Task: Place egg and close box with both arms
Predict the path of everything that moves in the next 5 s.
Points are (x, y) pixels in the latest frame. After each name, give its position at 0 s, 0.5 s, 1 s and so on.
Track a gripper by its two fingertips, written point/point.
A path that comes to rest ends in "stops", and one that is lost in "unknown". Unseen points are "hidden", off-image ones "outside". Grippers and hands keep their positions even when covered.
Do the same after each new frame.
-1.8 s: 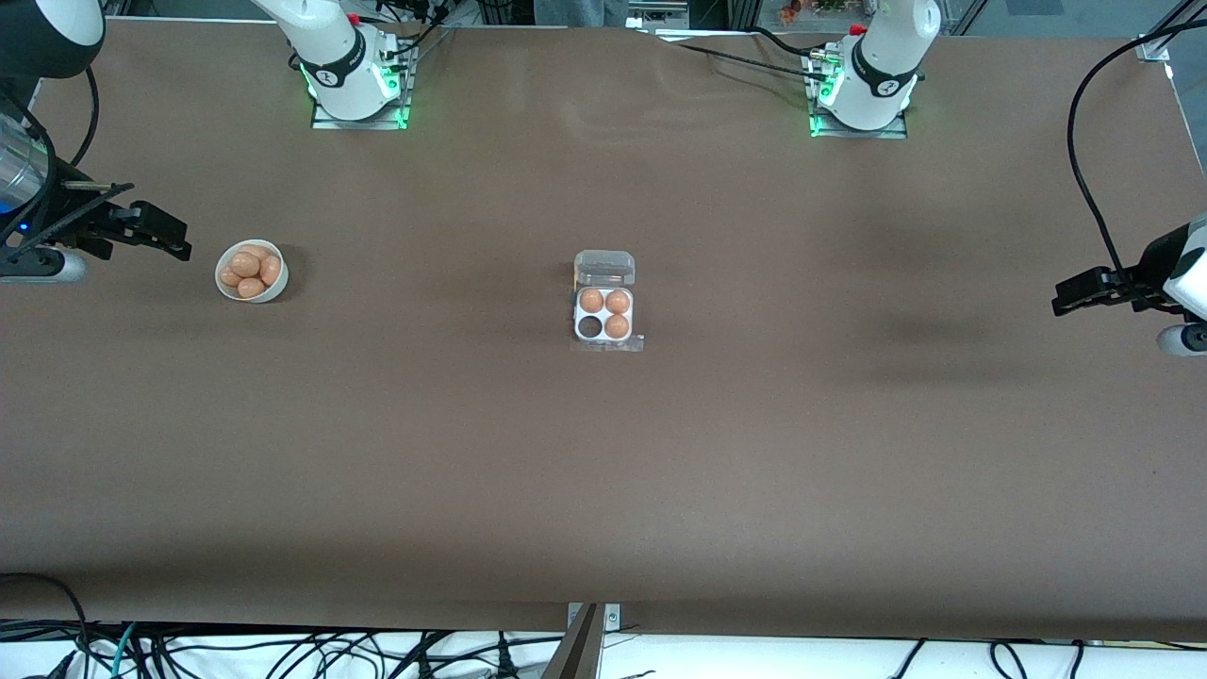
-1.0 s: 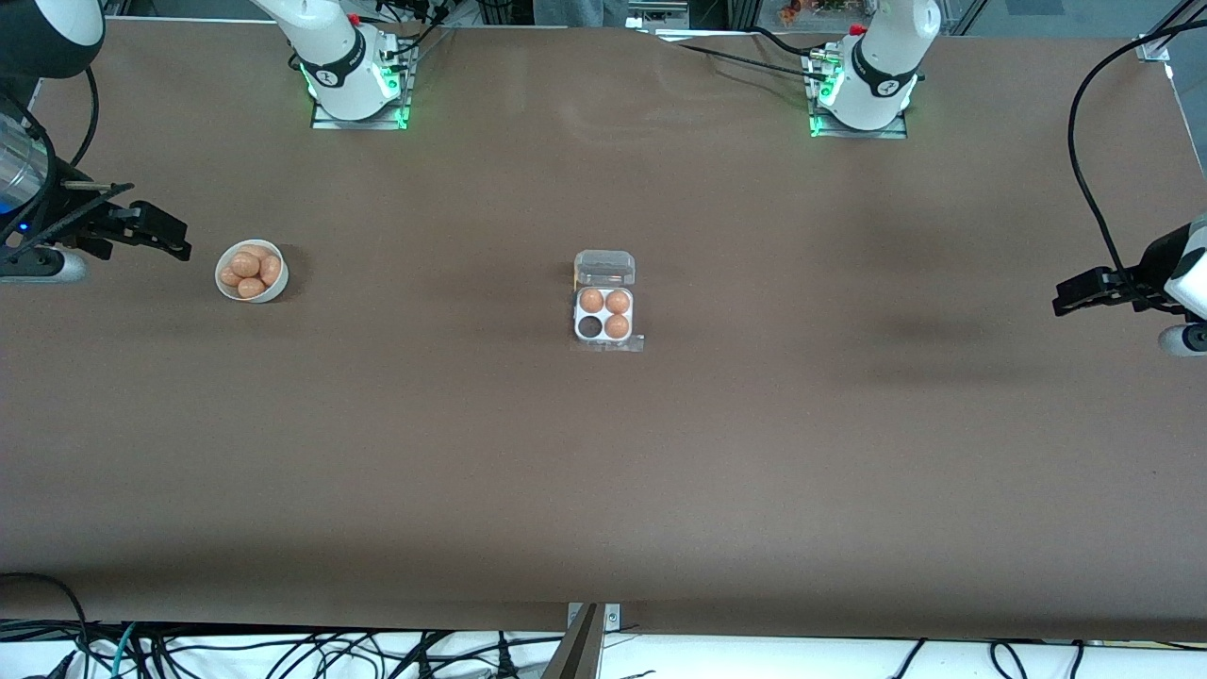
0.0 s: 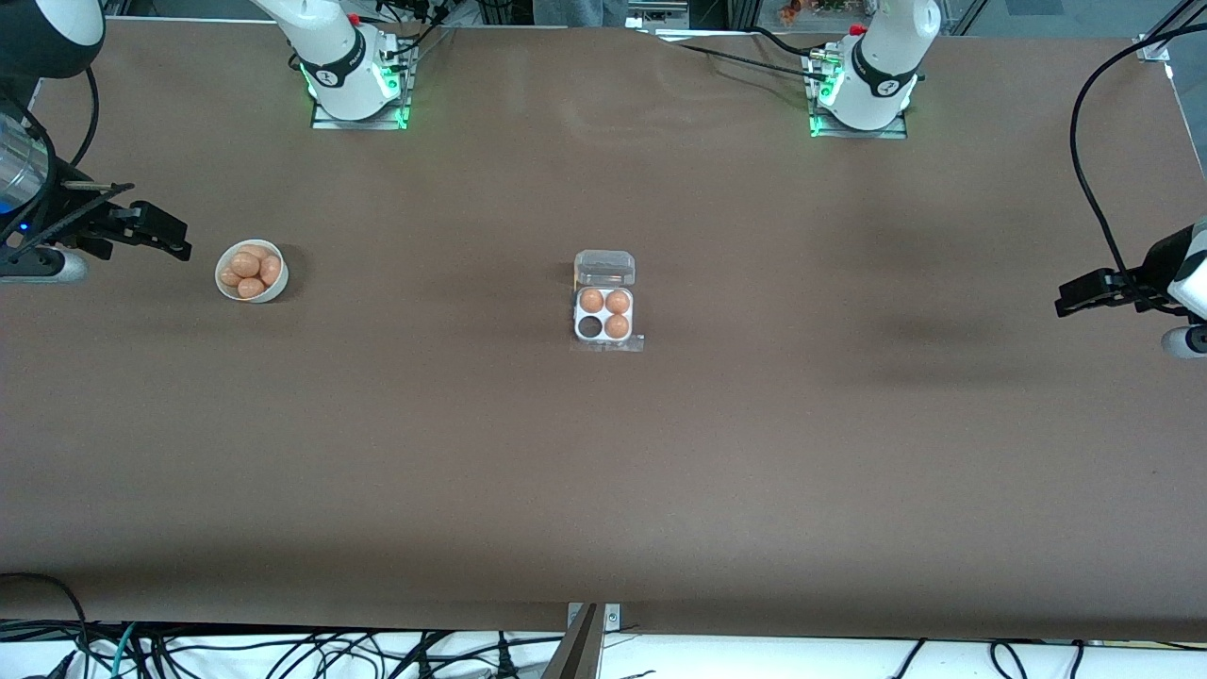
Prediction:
robot's left gripper: (1060, 309)/(1133, 304) (1070, 310)/(1143, 301) (1076, 309)/(1148, 300) (1076, 309)/(1148, 300) (1076, 310)/(1148, 300) (1073, 311)/(1145, 302) (1074, 312)/(1145, 303) (1075, 312)/(1146, 302) (1076, 312)/(1146, 303) (1076, 313)/(1147, 304) (1082, 320)/(1154, 310)
robot's right gripper: (113, 252)/(184, 254) (113, 252)/(184, 254) (113, 252)/(185, 254) (113, 252)/(185, 254) (114, 253)/(186, 254) (137, 249)/(207, 250) (159, 255)/(225, 256) (184, 259)/(243, 261) (217, 269)/(271, 270) stops

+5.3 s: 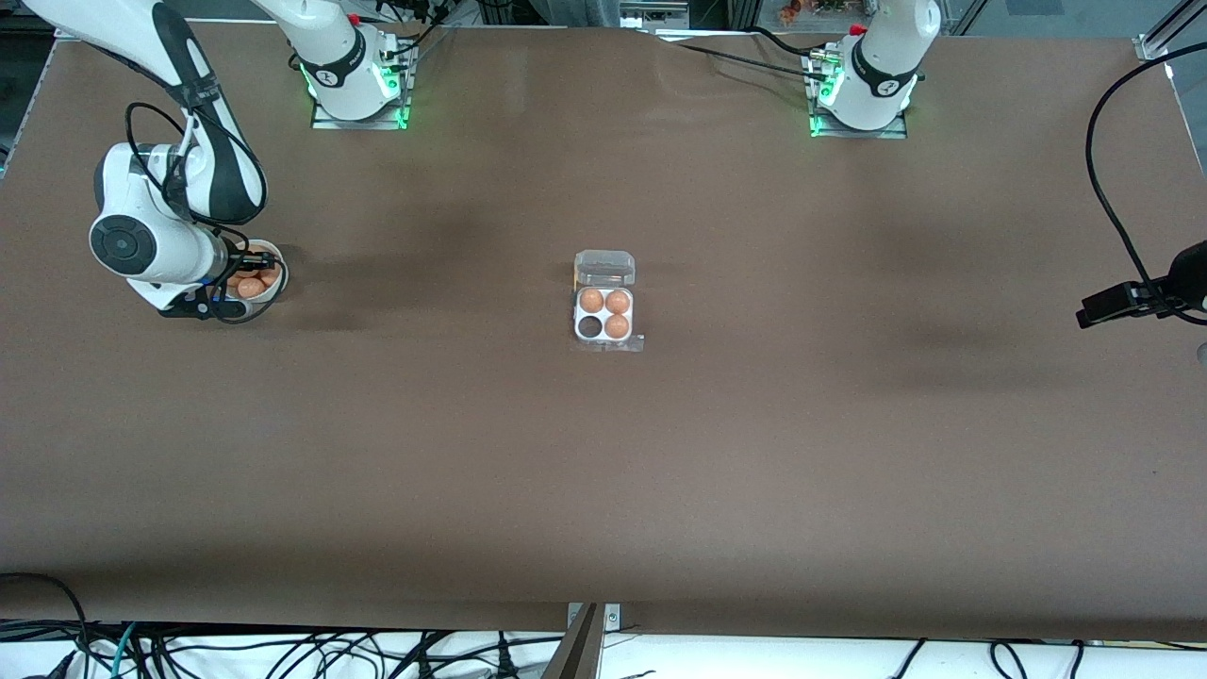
brown egg: (245, 264) (245, 264) (243, 266) (230, 279) (234, 298) hidden hidden (570, 330) (579, 329) (589, 328) (590, 326)
robot's right gripper: (227, 263)/(264, 264) (233, 262)/(259, 263) (229, 263)/(256, 264) (207, 267)/(235, 268) (217, 293)/(247, 292) (324, 310)/(353, 311) (459, 307)/(486, 313) (540, 317)/(566, 323) (574, 315)/(599, 322) stops

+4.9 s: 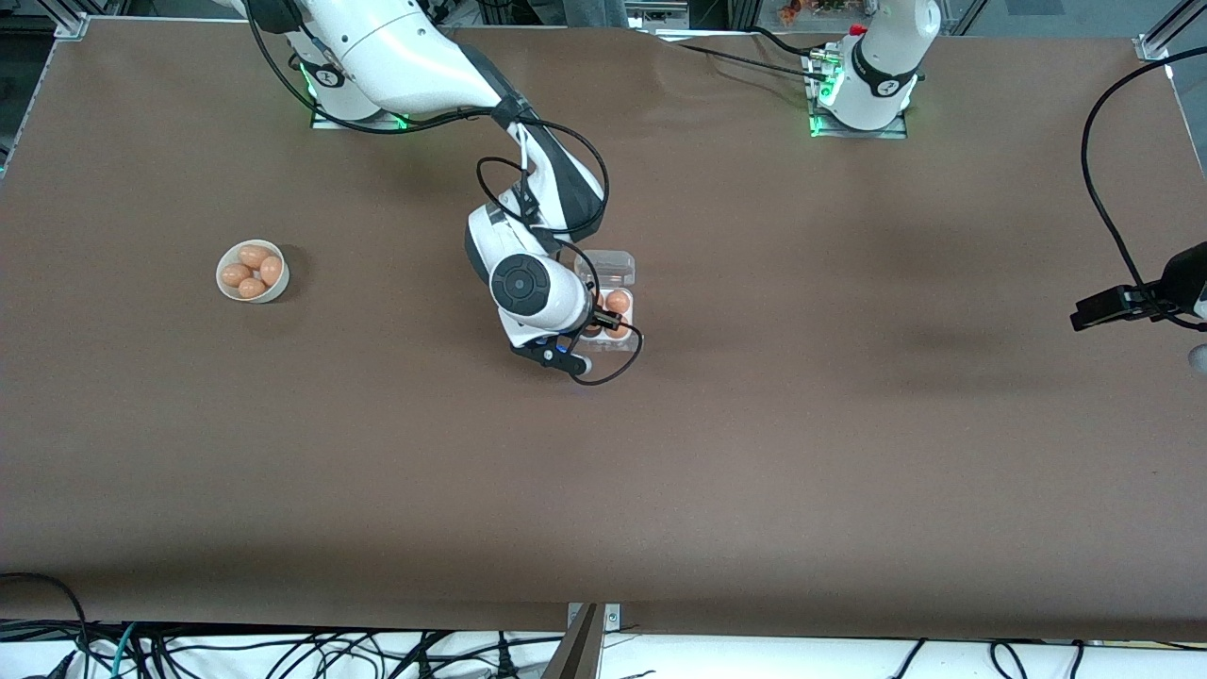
clear plastic egg box lid: (603, 268) (603, 268) (603, 268) (603, 268) (603, 268) (603, 268) (603, 268) hidden hidden (603, 296) (603, 311)
robot's left gripper: (1076, 323)/(1148, 313) (1071, 323)/(1142, 314) (1061, 324)/(1132, 315) (983, 303)/(1054, 299) (834, 243)/(881, 251) (718, 196)/(726, 198) (660, 186)/(666, 186) (618, 209)/(623, 210) (603, 230)/(608, 230) (604, 252)/(609, 251) (615, 284)/(626, 282)
robot's right gripper: (580, 312)/(603, 320) (578, 310)/(605, 320) (564, 316)/(610, 333) (500, 348)/(548, 368) (394, 357)/(449, 375) (234, 327)/(302, 332) (120, 246)/(197, 247) (84, 222)/(164, 226) (94, 238)/(172, 240) stops

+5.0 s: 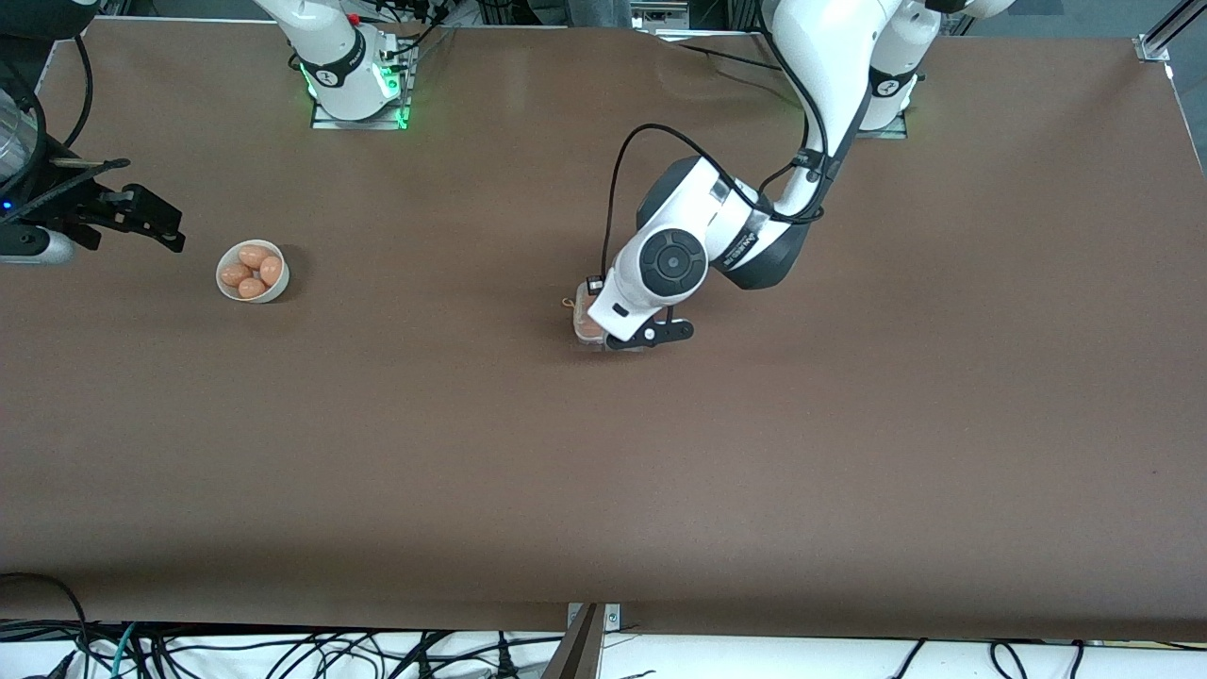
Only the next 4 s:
robot's left gripper: (616, 285)/(627, 283) (689, 351)/(741, 343) (848, 388)/(916, 383) (943, 407)/(1014, 397) (1011, 398)/(1078, 384) (992, 338)/(1059, 326) (998, 295)/(1068, 290) (1016, 286)/(1090, 281) unknown

